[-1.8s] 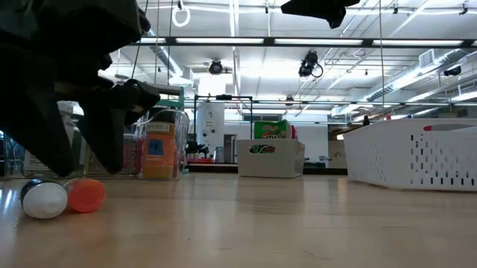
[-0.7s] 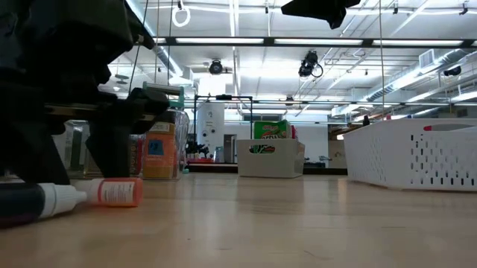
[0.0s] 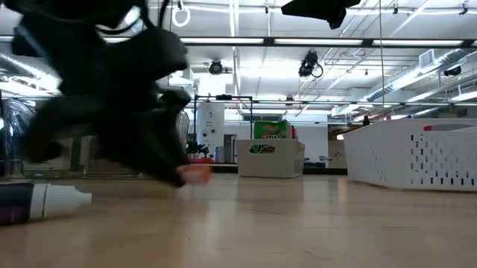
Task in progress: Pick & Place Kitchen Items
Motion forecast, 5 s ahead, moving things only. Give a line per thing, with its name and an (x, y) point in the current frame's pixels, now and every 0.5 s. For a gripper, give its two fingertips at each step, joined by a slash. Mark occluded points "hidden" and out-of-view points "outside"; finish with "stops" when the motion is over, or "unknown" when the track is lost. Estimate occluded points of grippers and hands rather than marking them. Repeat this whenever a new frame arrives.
small orange bottle with white cap: (186, 175) (267, 63) (278, 45) (279, 43) (288, 38) (289, 43) (299, 59) (346, 98) (377, 110) (372, 81) (392, 94)
robot's left gripper: (186, 179)/(178, 185) (264, 66)/(267, 71) (276, 44)/(279, 49) (277, 46)/(280, 51) (285, 40)/(288, 44) (284, 40)/(289, 45) (276, 53)/(284, 60) (247, 89)/(253, 99) (235, 102)/(241, 112) stops
robot's right gripper: outside/(282, 11) (284, 22)/(289, 40) (287, 34)/(294, 53) (283, 27)/(289, 47) (284, 30)/(288, 45) (284, 36)/(287, 45) (287, 44)/(290, 53) (338, 90)/(342, 97) (375, 105)/(380, 111) (368, 77)/(369, 85) (390, 88)/(393, 92)

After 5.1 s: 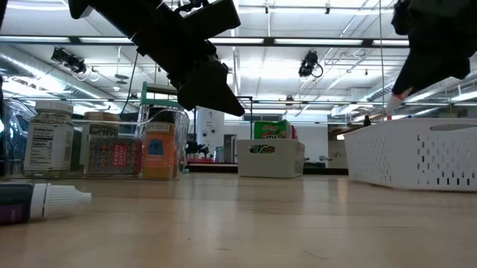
robot's left gripper: (236, 102)/(242, 112) (238, 106)/(244, 114) (239, 106)/(245, 114) (240, 101)/(245, 108) (197, 21)/outside outside outside outside outside outside outside
robot's right gripper: (394, 92)/(397, 96) (411, 133)/(413, 133) (392, 136)/(398, 135) (377, 134)/(385, 132) (332, 112)/(333, 112) outside outside outside outside outside outside

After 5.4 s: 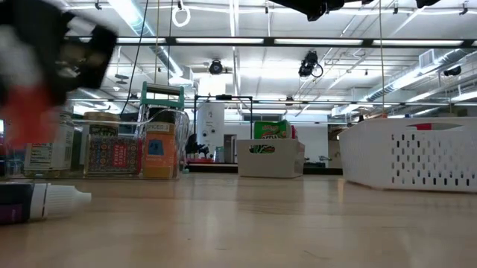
small red-orange bottle with white cap: (25, 93) (232, 1) hidden hidden hidden hidden hidden hidden hidden hidden hidden
robot's left gripper: (50, 101)/outside outside outside outside outside outside outside outside outside stops
robot's right gripper: outside outside/(262, 3) outside outside outside outside outside outside outside outside outside

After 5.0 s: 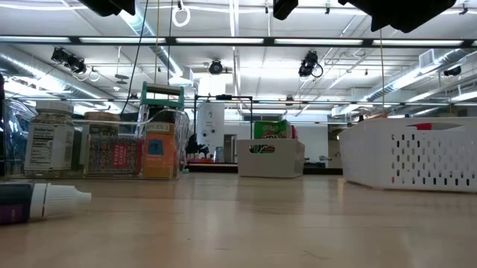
small red-orange bottle with white cap: hidden hidden hidden (255, 2) (293, 73) (368, 104) hidden hidden hidden hidden hidden
robot's left gripper: outside outside outside outside outside outside outside outside (91, 53)/(39, 2) (63, 173)/(18, 160) (28, 225)/outside
robot's right gripper: outside outside outside outside (286, 66)/(288, 73) (371, 107)/(375, 111) (372, 128)/(379, 129) (334, 105)/(341, 111) (277, 7)/(280, 21) (273, 14)/(276, 19) (269, 9)/(274, 14)

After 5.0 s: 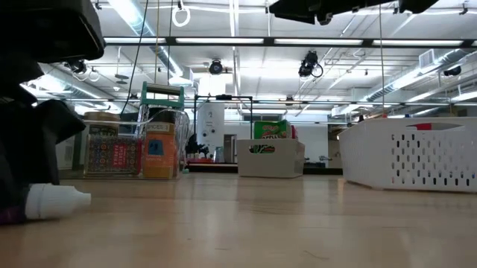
small purple bottle with white cap: (33, 203) (37, 202) (42, 201) (51, 200) (85, 193) (230, 116) (268, 83) (274, 77) (284, 69) (284, 70) (291, 72)
robot's left gripper: (28, 225)/outside (39, 223)/outside (65, 210)/(10, 230) (69, 206)/outside (95, 201)/(74, 211) (222, 120)/(223, 127) (261, 85)/(264, 91) (266, 80)/(270, 86) (274, 71)/(277, 77) (272, 72)/(276, 78) (270, 73)/(276, 80)
robot's right gripper: (269, 9)/(274, 14) (269, 13)/(275, 17) (269, 12)/(275, 18) (269, 14)/(275, 19) (264, 4)/(267, 13) (270, 51)/(270, 65) (275, 59)/(279, 78) (274, 67)/(279, 83) (272, 67)/(276, 79) (272, 68)/(275, 77) (280, 66)/(282, 74)

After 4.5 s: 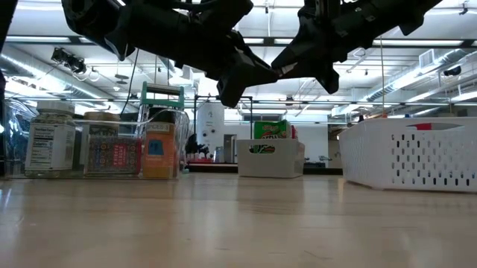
small purple bottle with white cap: (284, 70) (291, 72) (346, 95) hidden hidden hidden hidden hidden hidden hidden hidden
robot's left gripper: (272, 72)/(276, 78) (270, 73)/(276, 80) (252, 91)/(263, 103) (248, 99)/(259, 112) (248, 100)/(259, 111) (251, 101)/(262, 112) (246, 68)/(259, 75) outside outside outside outside
robot's right gripper: (272, 68)/(275, 77) (280, 66)/(282, 74) (330, 90)/(333, 95) (372, 117)/(376, 118) (365, 130)/(368, 129) (357, 129)/(364, 129) (337, 111)/(340, 113) (311, 54)/(308, 64) (296, 42)/(294, 47) outside/(304, 6) outside/(306, 6)

